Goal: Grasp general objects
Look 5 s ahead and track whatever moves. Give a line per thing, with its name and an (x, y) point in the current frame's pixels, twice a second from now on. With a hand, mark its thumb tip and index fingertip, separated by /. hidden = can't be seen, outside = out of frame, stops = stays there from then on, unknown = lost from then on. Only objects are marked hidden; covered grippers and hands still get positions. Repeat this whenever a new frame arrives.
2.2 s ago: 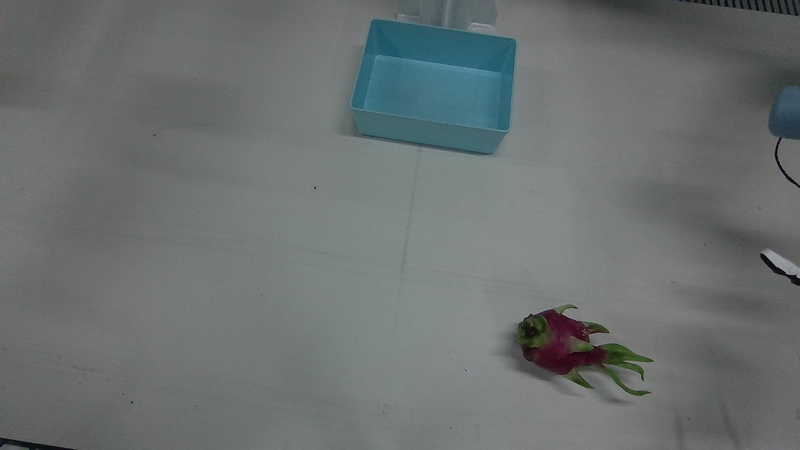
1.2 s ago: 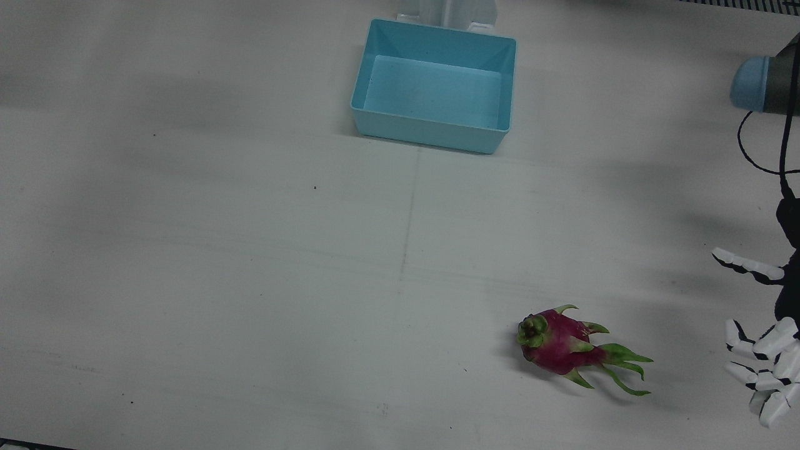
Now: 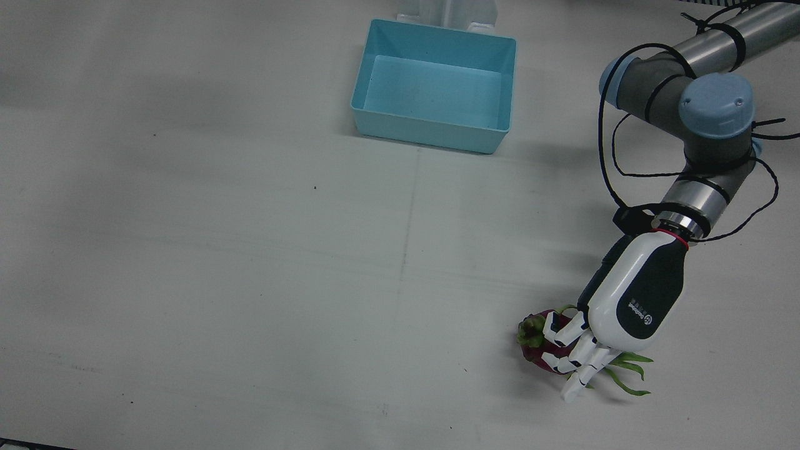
pink dragon fruit: (566, 345) (566, 345) (563, 342) (560, 339) (557, 337) (554, 335) (553, 329) (552, 324) (542, 310) (524, 288) (506, 267)
five-fingered robot hand: (586, 310)/(551, 314) (574, 310)/(542, 321) (569, 311)/(537, 327) (565, 313)/(533, 332) (562, 313)/(530, 333) (559, 311)/(529, 331) (557, 307)/(520, 335) (555, 303)/(512, 338) (546, 290)/(497, 326) (530, 268)/(477, 300) (514, 247)/(457, 274)

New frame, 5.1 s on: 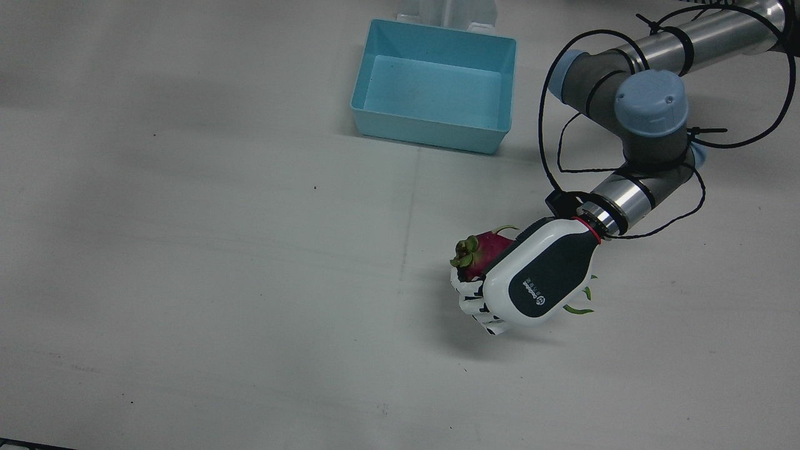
pink dragon fruit: (502, 262) (456, 157) (443, 95) (436, 40) (433, 19) (434, 20) (435, 21) (428, 33) (417, 50) (414, 67) (443, 75)
five-fingered robot hand: (511, 243)/(454, 269) (458, 129)/(400, 147) (442, 70)/(383, 81) (432, 20)/(372, 23) (426, 0)/(364, 0) (423, 0)/(358, 0) (420, 0)/(352, 0) (417, 0)/(351, 0) (415, 0)/(352, 0) (415, 15)/(366, 16) (441, 101)/(438, 105)

